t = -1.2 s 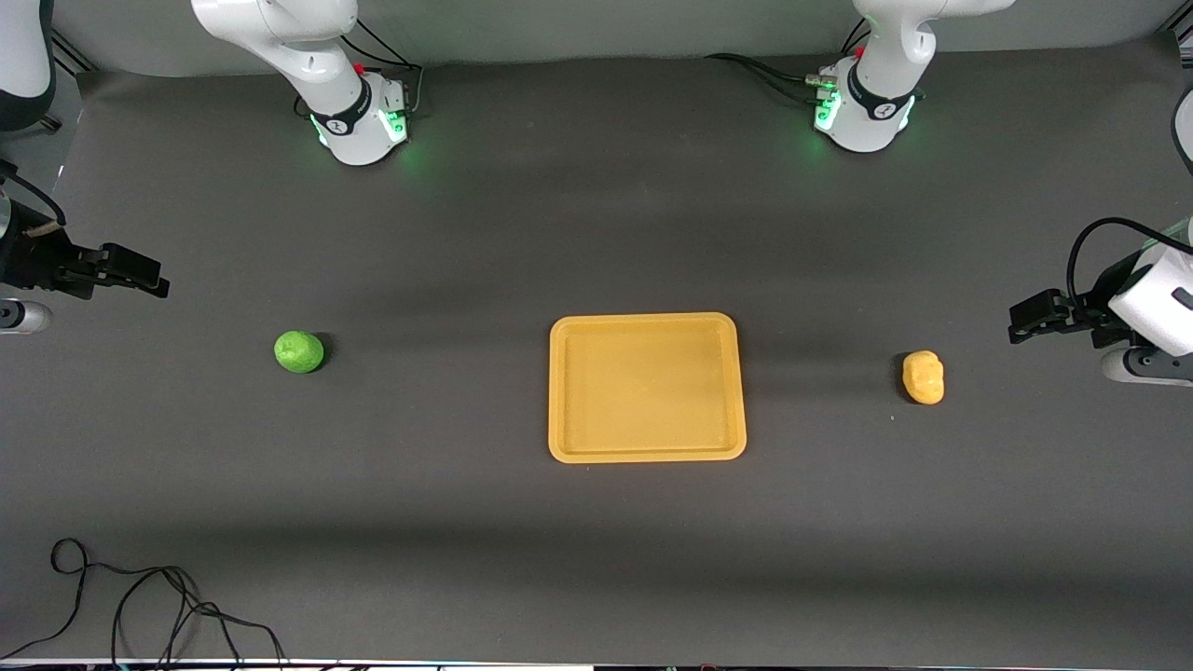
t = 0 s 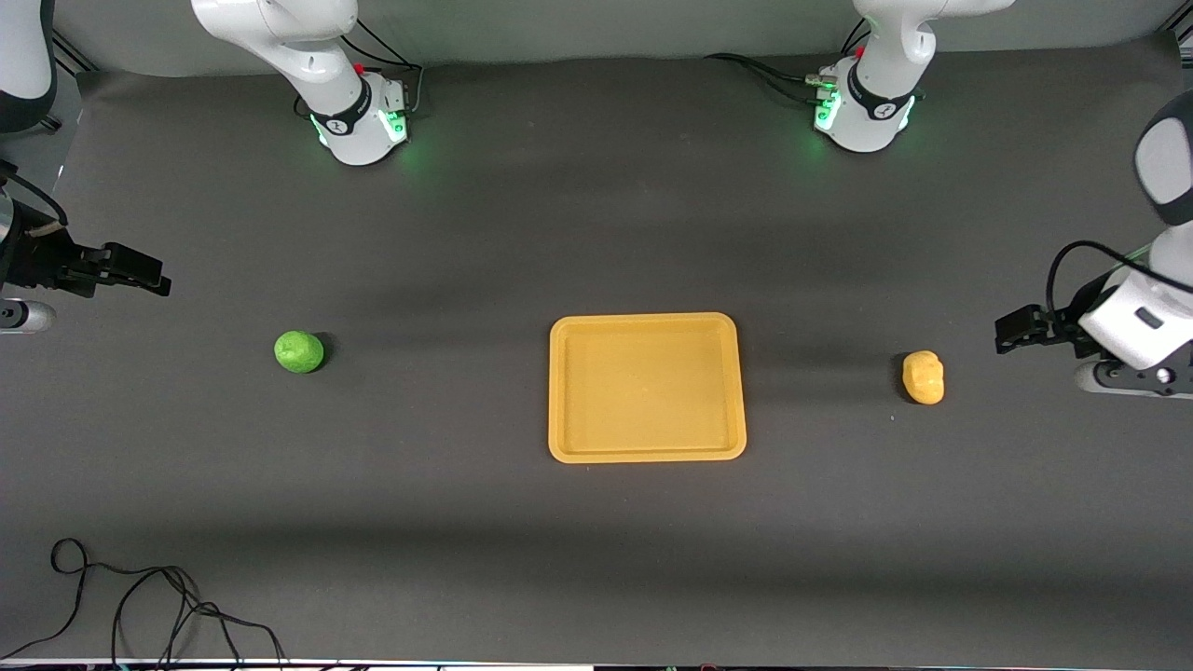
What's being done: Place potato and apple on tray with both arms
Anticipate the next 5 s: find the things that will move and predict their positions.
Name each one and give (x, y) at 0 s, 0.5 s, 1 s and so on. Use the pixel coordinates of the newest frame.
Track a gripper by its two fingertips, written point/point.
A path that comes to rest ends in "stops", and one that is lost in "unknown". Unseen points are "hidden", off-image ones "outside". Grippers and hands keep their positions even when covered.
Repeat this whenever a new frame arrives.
yellow potato: (923, 376) (923, 376) (923, 376) (927, 382) (917, 388) (844, 390) hidden hidden hidden (710, 382) (710, 382)
robot's left gripper: (1001, 347)/(1073, 351) (948, 360)/(1008, 366) (920, 365)/(972, 371) (905, 373)/(940, 378) (908, 383)/(941, 387) (780, 382)/(815, 385) (690, 372)/(722, 377) (685, 380)/(731, 386) (685, 382)/(735, 387) (788, 400)/(847, 397) (910, 381)/(976, 376)
robot's right gripper: (96, 290)/(164, 289) (96, 290)/(165, 289) (97, 291)/(165, 291) (95, 291)/(163, 291) (94, 291)/(163, 291) (93, 291)/(162, 292) (132, 300)/(194, 300) (207, 322)/(260, 322) (226, 330)/(275, 333) (266, 357)/(312, 359) (283, 356)/(322, 357)

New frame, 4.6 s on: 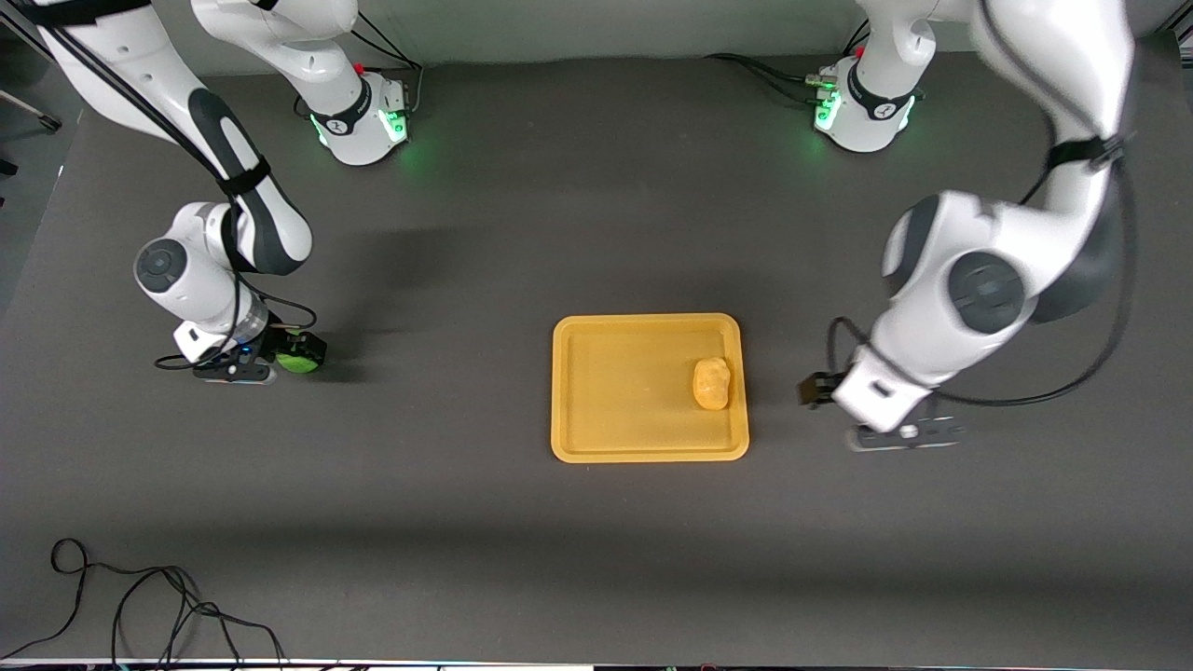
green apple: (298, 350) (277, 347) (258, 345) (285, 348) (499, 364) (620, 357) (634, 379) stops
robot's left gripper: (810, 402)/(872, 398) (927, 375)/(993, 369) (980, 337)/(1050, 335) (985, 322)/(1058, 324) (1012, 306)/(1089, 306) (1017, 319)/(1094, 319) (1008, 325)/(1084, 325) stops
robot's right gripper: (272, 357)/(317, 359) (284, 356)/(320, 357) (226, 344)/(267, 346) (262, 354)/(312, 356) (475, 365)/(523, 374) (613, 345)/(656, 351) (608, 386)/(646, 393) (605, 386)/(652, 394) (564, 357)/(621, 370) (372, 340)/(441, 349) (191, 328)/(258, 330)

